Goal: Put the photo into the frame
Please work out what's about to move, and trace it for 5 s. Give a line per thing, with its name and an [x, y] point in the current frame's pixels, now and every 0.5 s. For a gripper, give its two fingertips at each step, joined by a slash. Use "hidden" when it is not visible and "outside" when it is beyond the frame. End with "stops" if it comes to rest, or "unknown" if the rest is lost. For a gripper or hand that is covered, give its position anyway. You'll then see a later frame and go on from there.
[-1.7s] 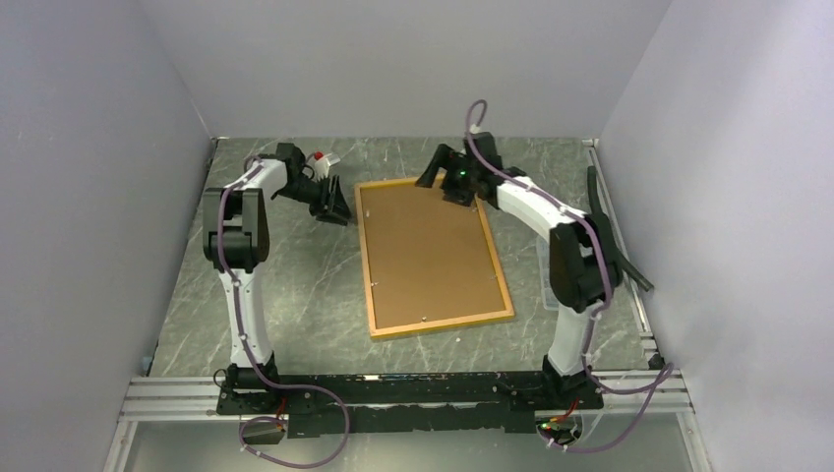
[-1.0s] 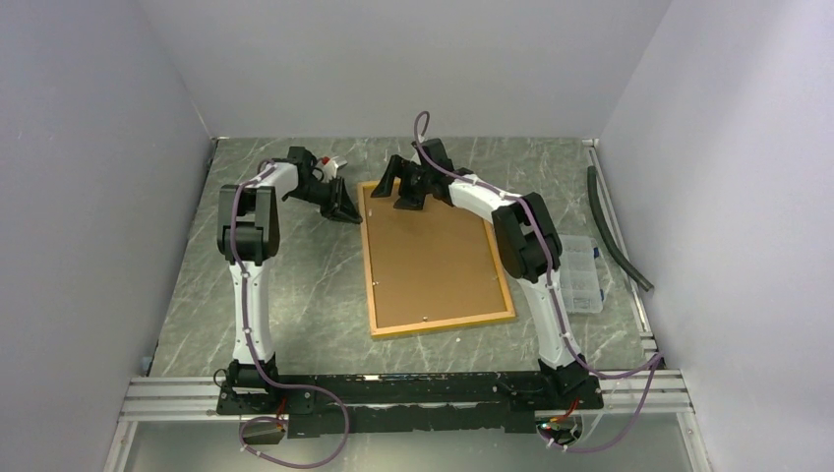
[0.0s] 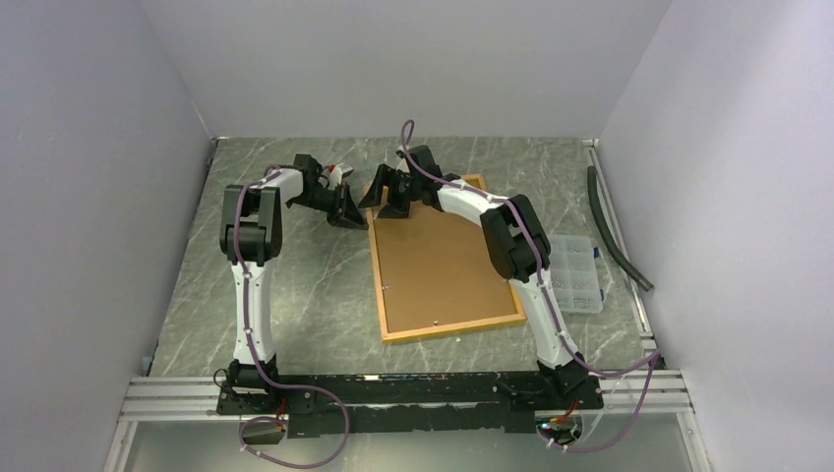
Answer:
yellow wooden picture frame: [438, 253] [438, 253] [438, 253] [438, 253] [438, 253] [427, 253] [411, 254] stops
robot's left gripper: [369, 227]/[369, 227] [369, 228]/[369, 228] [369, 229]/[369, 229] [357, 239]/[362, 236] [358, 269]/[364, 267] [367, 279]/[372, 277] [353, 295]/[361, 293] [319, 195]/[328, 196] [323, 211]/[332, 209] [322, 232]/[328, 232] [320, 282]/[327, 280]
robot's right gripper: [359, 207]/[377, 216] [358, 207]/[376, 217] [356, 205]/[374, 216] [381, 195]/[403, 210] [485, 184]/[509, 204] [456, 188]/[480, 206] [412, 182]/[439, 194] [446, 219]/[476, 234] [448, 292]/[475, 311] [460, 274]/[487, 294] [474, 238]/[501, 256]

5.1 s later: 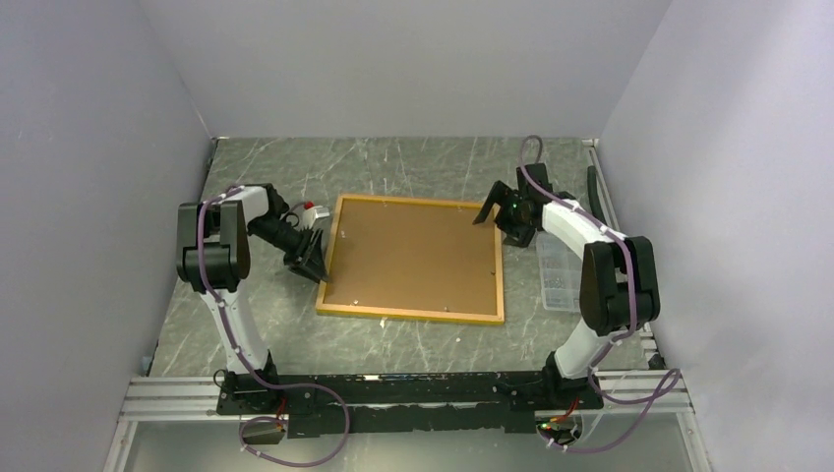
robot's left gripper: [321, 280]/[328, 279] [323, 249]/[327, 247] [328, 249]/[330, 248] [337, 254]/[339, 253] [337, 254]/[339, 253] [337, 254]/[339, 253] [337, 254]/[339, 253] [336, 254]/[338, 253] [318, 243]/[323, 240] [296, 215]/[312, 218] [263, 202]/[290, 212]
robot's right gripper: [475, 223]/[503, 241] [399, 220]/[427, 231] [349, 226]/[373, 235] [338, 227]/[360, 237] [331, 230]/[353, 239] [329, 229]/[351, 238] [329, 228]/[350, 238] [328, 227]/[349, 237] [350, 244]/[375, 243] [407, 318]/[428, 299] [406, 315]/[421, 298]

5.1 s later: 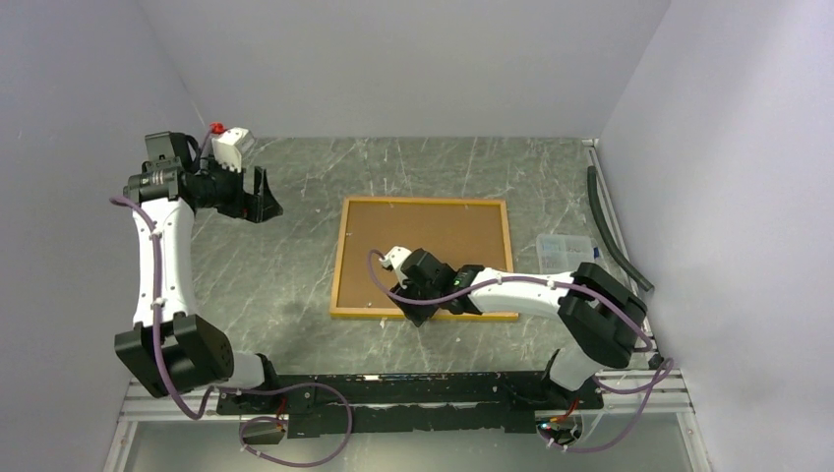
yellow wooden picture frame: [424, 257] [424, 257] [422, 252] [419, 251] [414, 250] [411, 249] [408, 246] [405, 243] [401, 236] [409, 206] [442, 167]
robot's left gripper: [254, 201]/[283, 209] [277, 242]/[299, 251] [294, 261]/[309, 290] [304, 261]/[309, 299] [320, 245]/[317, 277] [329, 244]/[326, 260] [328, 235]/[327, 243] [326, 233]/[325, 242] [326, 230]/[325, 240] [313, 185]/[326, 226] [266, 170]/[290, 193]
robot's right gripper: [407, 315]/[421, 299] [408, 314]/[418, 302] [402, 308]/[408, 300] [381, 292]/[386, 286] [369, 277]/[374, 272] [367, 273]/[371, 269] [363, 266]/[384, 239] [401, 271]/[414, 233] [403, 257]/[407, 242] [392, 226]/[396, 216] [449, 125]/[456, 124]

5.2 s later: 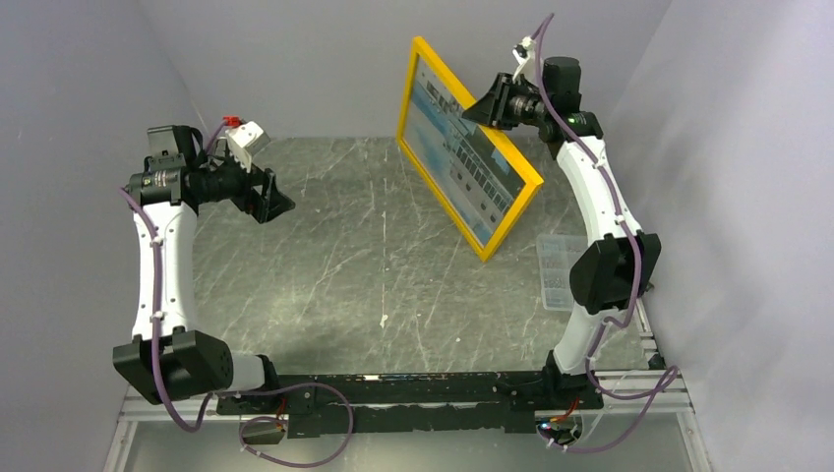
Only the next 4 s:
yellow wooden picture frame: [460, 154] [457, 176] [405, 235] [404, 245] [404, 253] stops
robot's left gripper: [271, 180]/[294, 202] [274, 187]/[296, 207] [269, 215]/[292, 222] [271, 237]/[295, 242] [268, 237]/[293, 239] [266, 241]/[294, 240] [270, 238]/[299, 241] [275, 227]/[305, 230] [272, 229]/[303, 232]
robot's right gripper: [463, 116]/[469, 117] [471, 131]/[476, 134] [453, 220]/[457, 224] [448, 236]/[471, 250] [470, 230]/[503, 240] [541, 221]/[575, 237] [556, 229]/[589, 246] [543, 222]/[578, 233] [542, 223]/[577, 233]

